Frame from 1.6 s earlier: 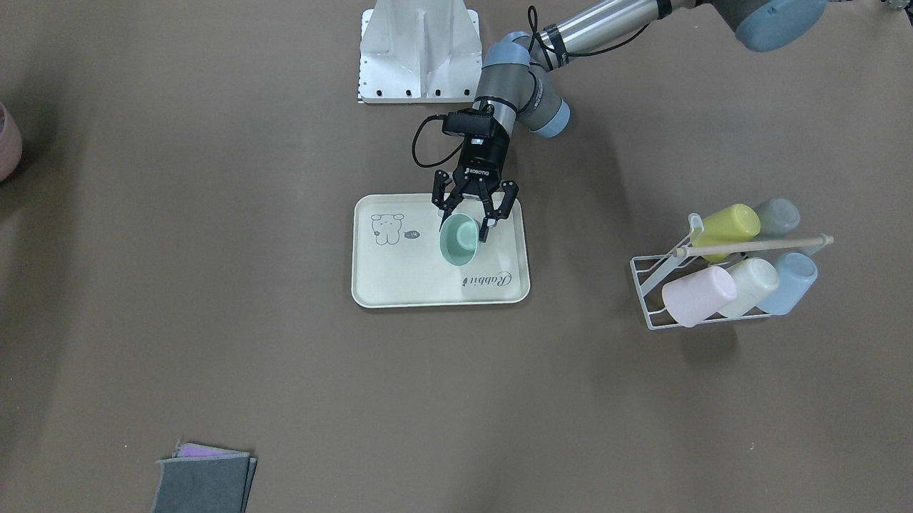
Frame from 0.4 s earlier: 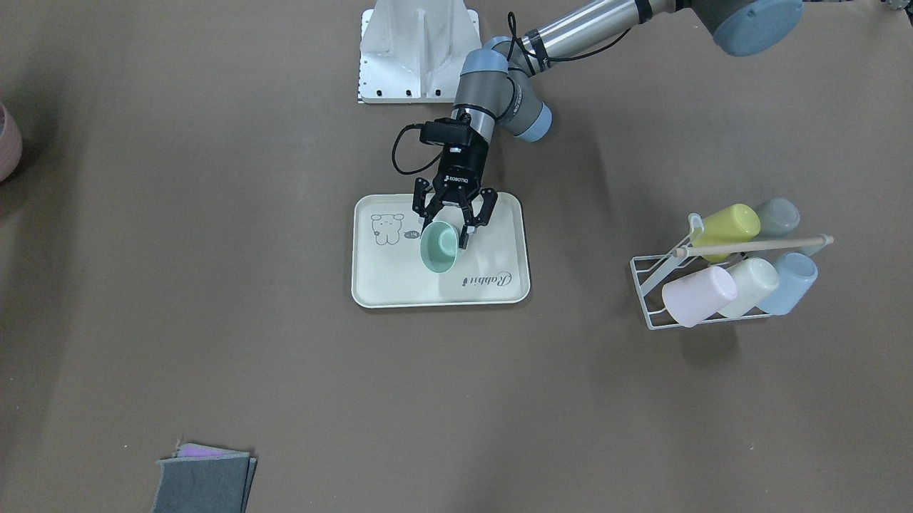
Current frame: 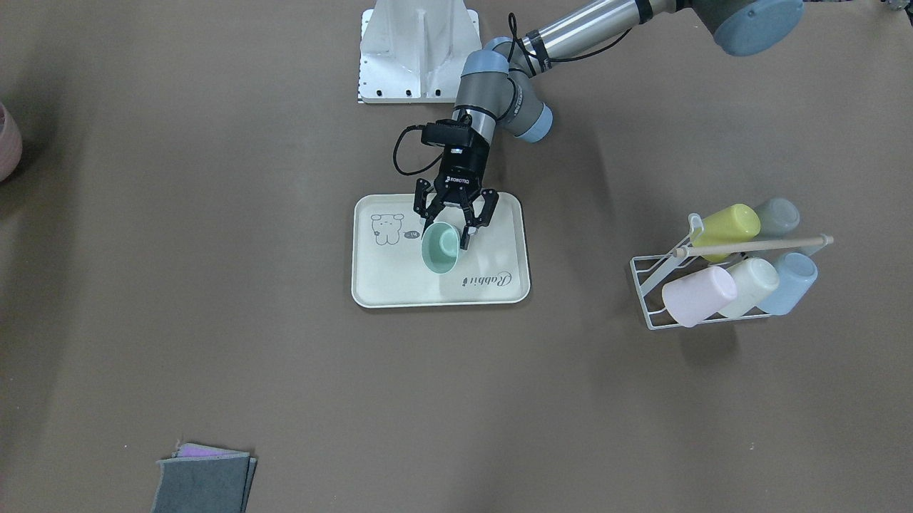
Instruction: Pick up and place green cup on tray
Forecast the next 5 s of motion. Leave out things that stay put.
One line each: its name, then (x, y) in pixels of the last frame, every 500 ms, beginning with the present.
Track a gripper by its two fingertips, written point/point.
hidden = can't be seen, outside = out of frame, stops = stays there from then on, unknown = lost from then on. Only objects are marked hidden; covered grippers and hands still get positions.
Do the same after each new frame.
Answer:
robot's left gripper: (462, 248)/(428, 241) (464, 247)/(428, 240) (466, 247)/(427, 239) (466, 246)/(427, 238) (466, 245)/(427, 238) (470, 246)/(429, 238) (480, 242)/(434, 233) (477, 225)/(429, 213) (480, 195)/(430, 179) (528, 169)/(471, 152) (601, 181)/(530, 162)

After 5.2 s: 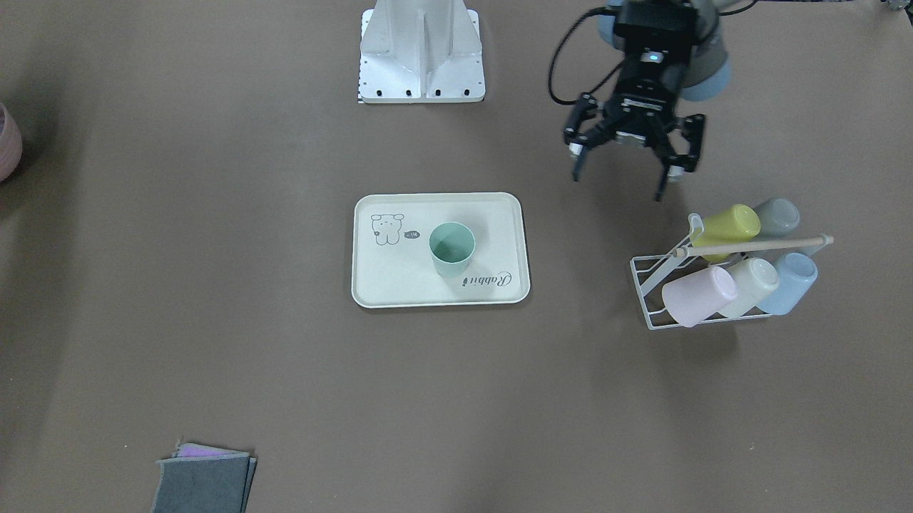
robot's left gripper: (674, 200)/(597, 183) (898, 229)/(805, 214) outside/(899, 216) outside outside outside outside outside outside outside outside/(909, 179)

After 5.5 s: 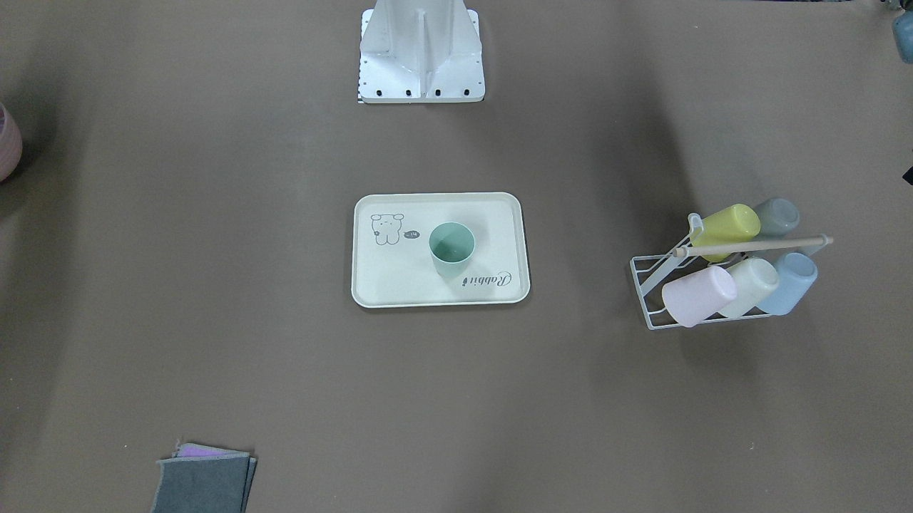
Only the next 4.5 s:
robot's left gripper: outside/(908, 182) outside outside outside outside/(908, 207) outside/(905, 202) outside/(910, 198) stops

